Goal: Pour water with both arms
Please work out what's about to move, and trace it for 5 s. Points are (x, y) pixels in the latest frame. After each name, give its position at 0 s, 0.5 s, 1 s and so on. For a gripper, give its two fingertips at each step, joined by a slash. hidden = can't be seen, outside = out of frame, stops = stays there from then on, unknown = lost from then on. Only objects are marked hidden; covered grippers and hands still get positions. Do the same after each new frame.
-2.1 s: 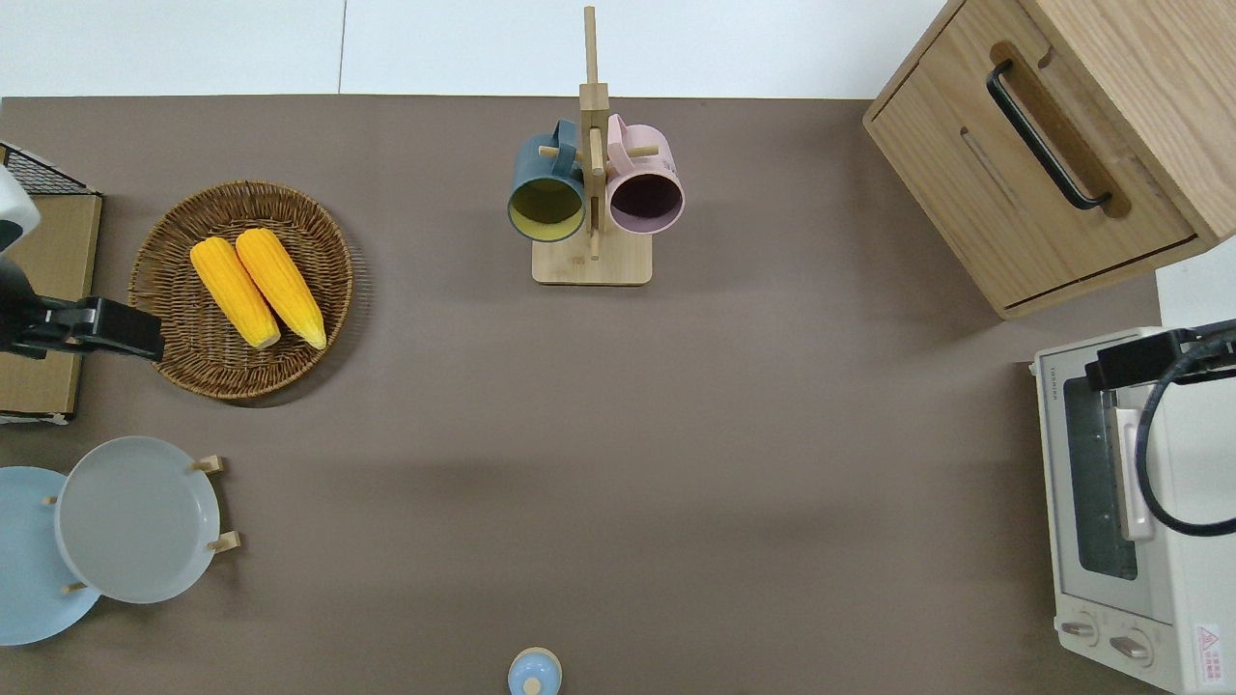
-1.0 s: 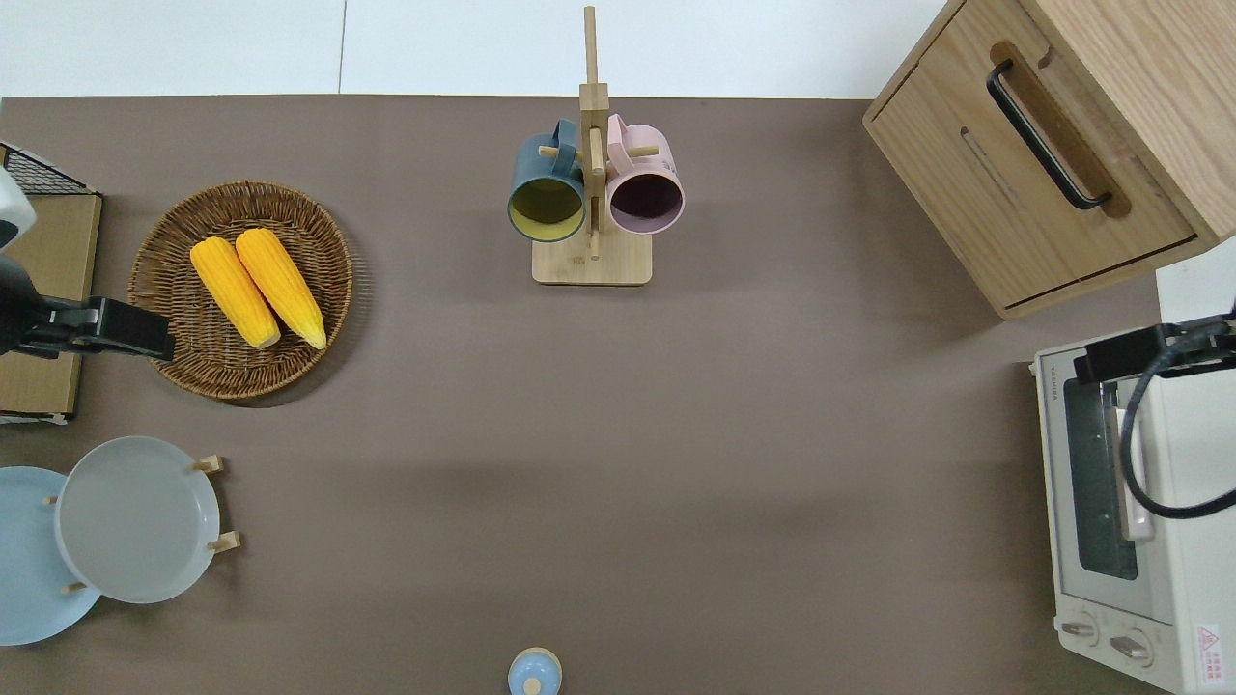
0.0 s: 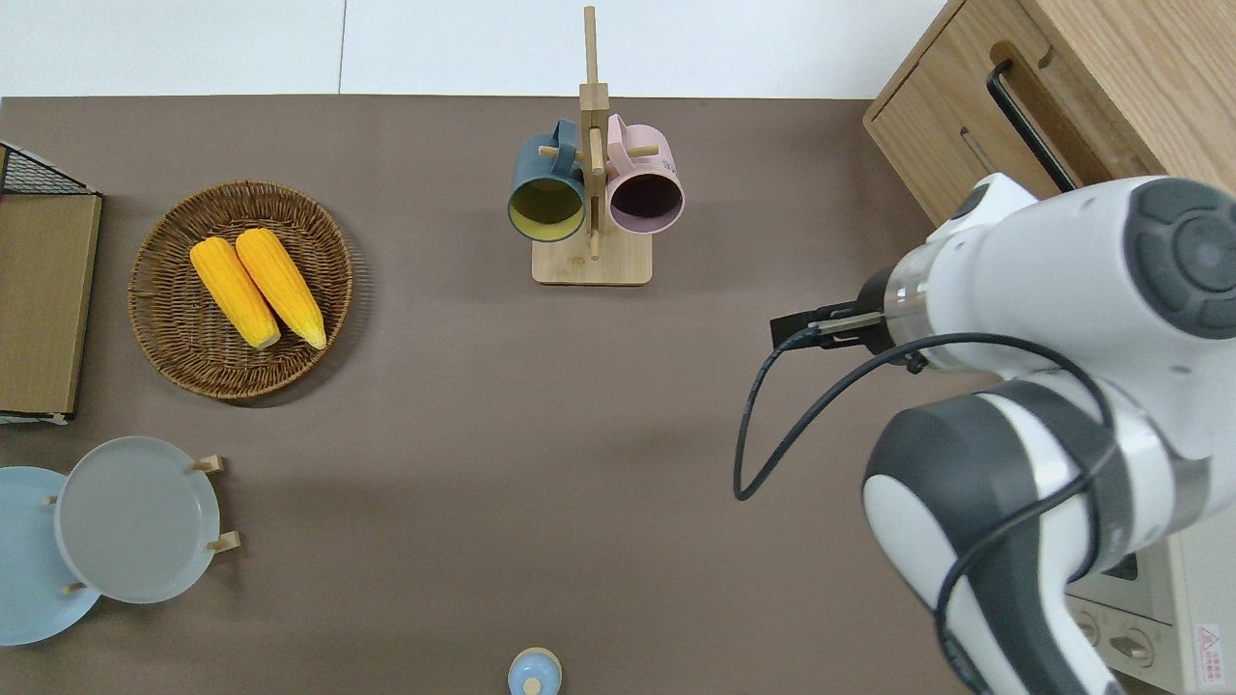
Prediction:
right gripper: (771, 320)/(774, 347) (698, 325)/(704, 351) (644, 321)/(653, 347) (641, 291)/(655, 316) (642, 256)/(661, 273) (645, 223)/(671, 232) (649, 204)/(680, 210) (655, 200)/(678, 203) (661, 197)/(679, 201) (665, 195)/(683, 199) (673, 193)/(690, 196)

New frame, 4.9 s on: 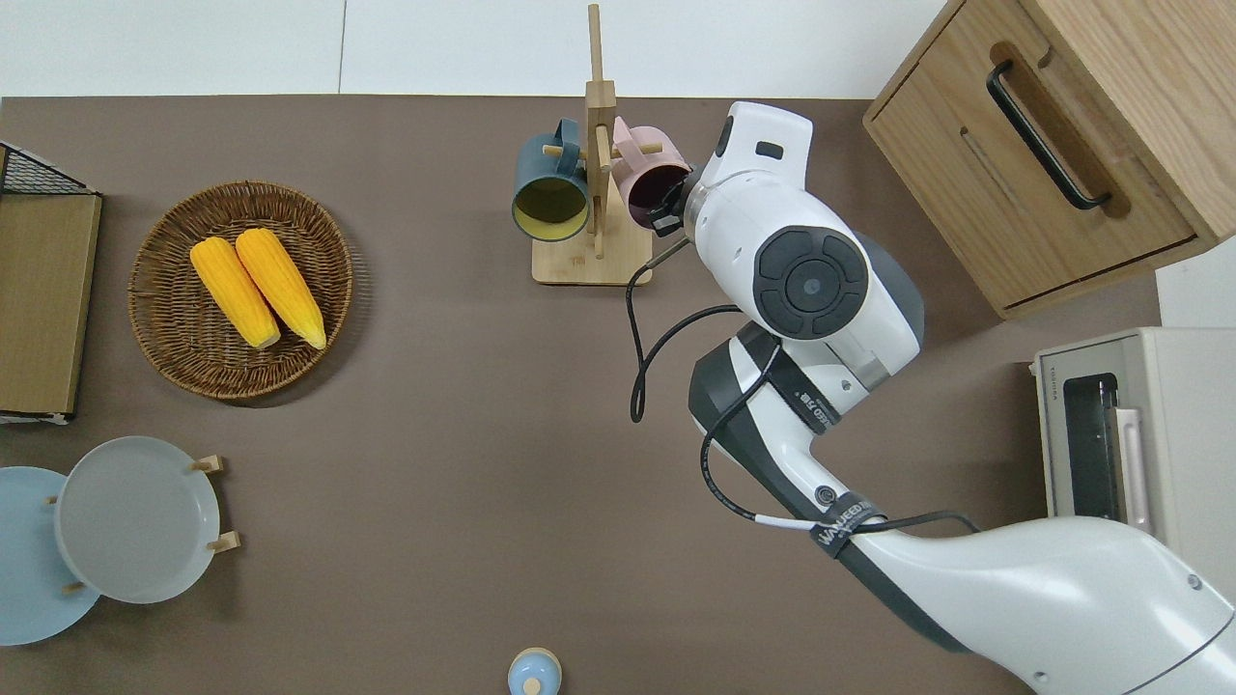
pink mug: (651, 176) (669, 169) (703, 158) (743, 152) (789, 172) (835, 311) (754, 400) (615, 451) (551, 436) (494, 426) (464, 432)
clear water glass: hidden hidden hidden hidden hidden hidden hidden (104, 371) (172, 401) (229, 428) (248, 448)
left gripper: outside outside outside outside outside outside outside (105, 335)/(92, 381) (178, 366)/(165, 410) (238, 396)/(227, 439) (258, 420)/(245, 464)
right gripper: (668, 193)/(686, 197) (686, 191)/(703, 194) (722, 181)/(740, 185) (762, 178)/(779, 181) (809, 195)/(826, 199) (858, 318)/(875, 324) (772, 398)/(789, 403) (631, 447)/(648, 452) (568, 431)/(585, 436) (510, 420)/(528, 424) (477, 427)/(495, 431)

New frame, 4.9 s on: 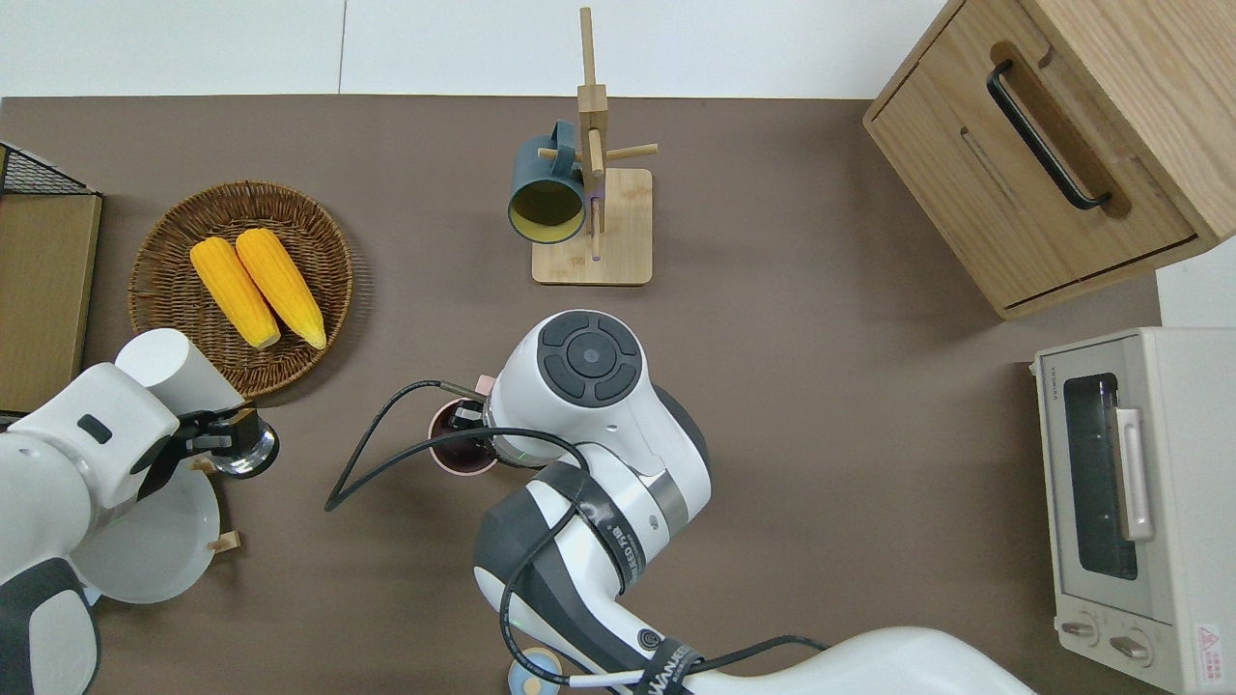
clear water glass: (241, 444) (287, 477) (316, 497) (323, 504) (337, 520) (357, 539) (376, 557) (385, 556) (392, 552) (397, 547) (399, 541)
left gripper: (251, 415)/(238, 459) (305, 449)/(292, 496) (340, 470)/(326, 518) (349, 479)/(336, 525) (365, 497)/(353, 542) (388, 517)/(372, 560) (410, 536)/(391, 579) (422, 535)/(388, 565) (431, 531)/(382, 547) (438, 526)/(379, 533) (441, 521)/(381, 527)
right gripper: (479, 427)/(496, 430) (467, 428)/(484, 432) (457, 426)/(478, 432) (464, 398)/(493, 413) (532, 341)/(554, 369) (673, 317)/(685, 349) (813, 293)/(815, 329) (930, 311)/(928, 346) (1043, 336)/(1038, 368) (1095, 351)/(1090, 383) (1079, 355)/(1075, 387)

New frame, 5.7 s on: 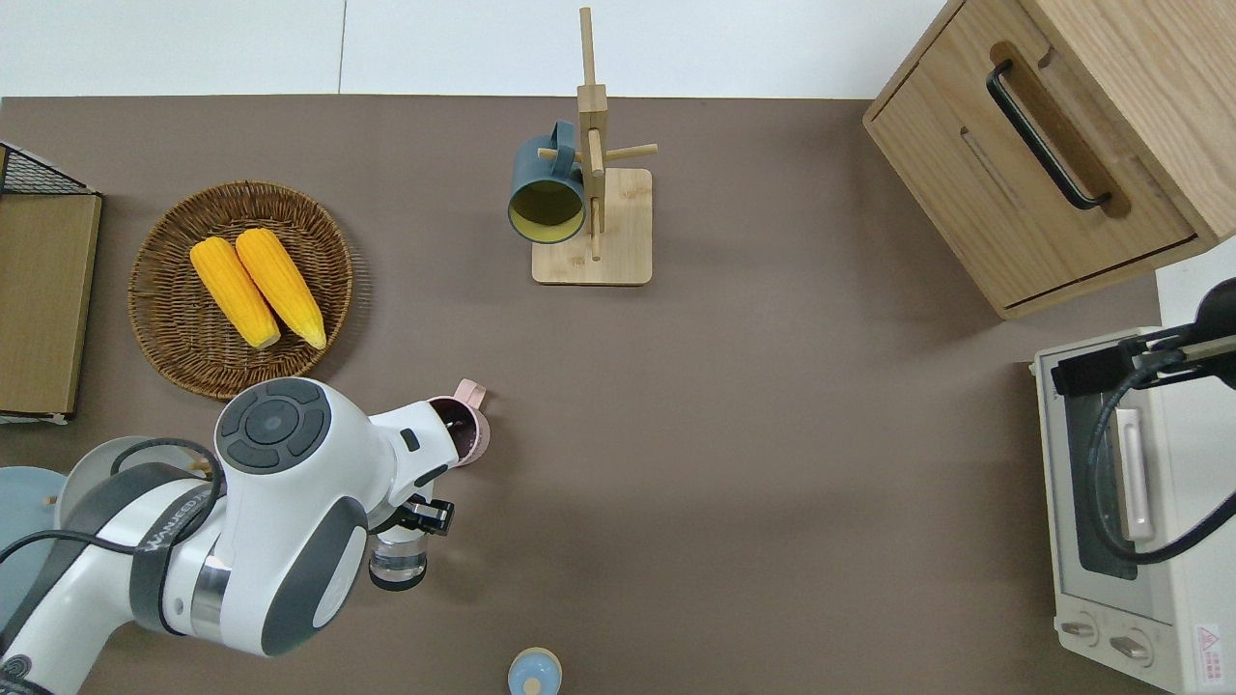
clear water glass: (402, 533) (401, 535) (400, 536) (400, 533) (400, 529) (409, 524) (406, 520) (350, 482) (247, 417) (164, 355) (99, 315)
left gripper: (444, 514)/(382, 517) (444, 513)/(382, 519) (442, 511)/(380, 519) (442, 508)/(380, 516) (442, 504)/(380, 512) (447, 499)/(395, 520) (442, 494)/(395, 518) (378, 452)/(348, 485) (262, 385)/(244, 422) (166, 322)/(152, 362) (98, 277)/(84, 321)

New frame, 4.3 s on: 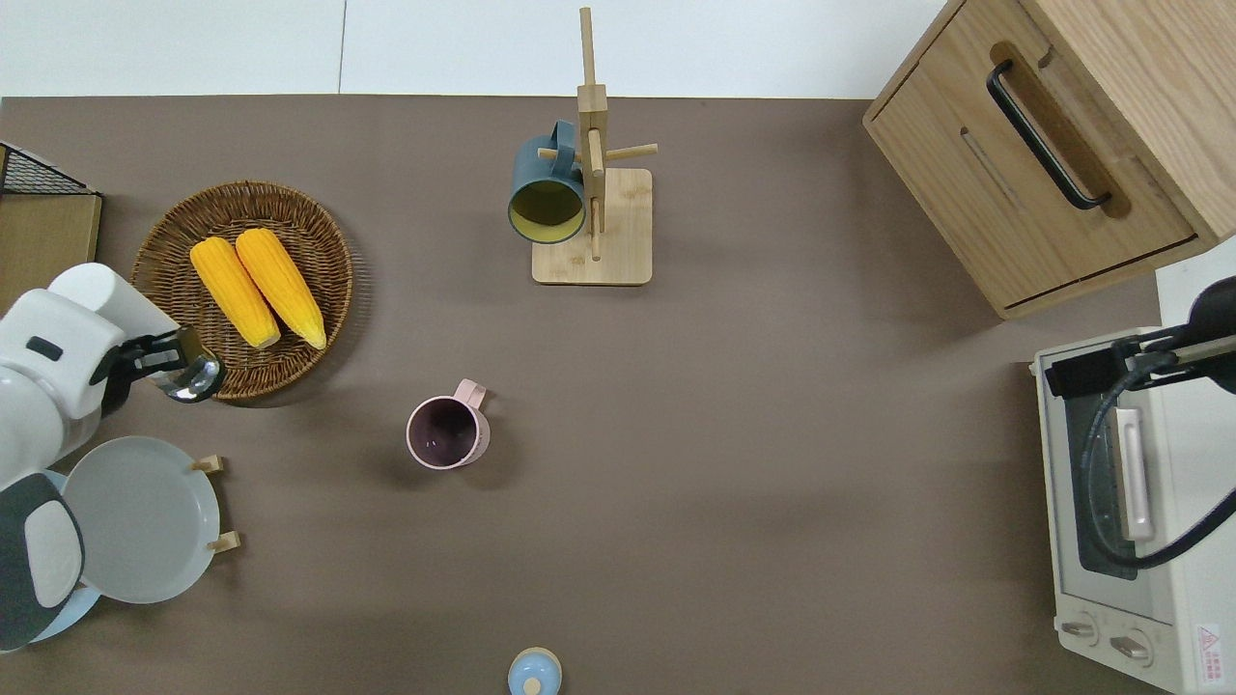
clear water glass: (185, 369) (123, 327) (44, 297) hidden hidden hidden hidden hidden hidden hidden hidden
left gripper: (187, 338)/(174, 376) (123, 291)/(109, 333) (36, 250)/(21, 303) outside outside outside outside outside outside outside outside

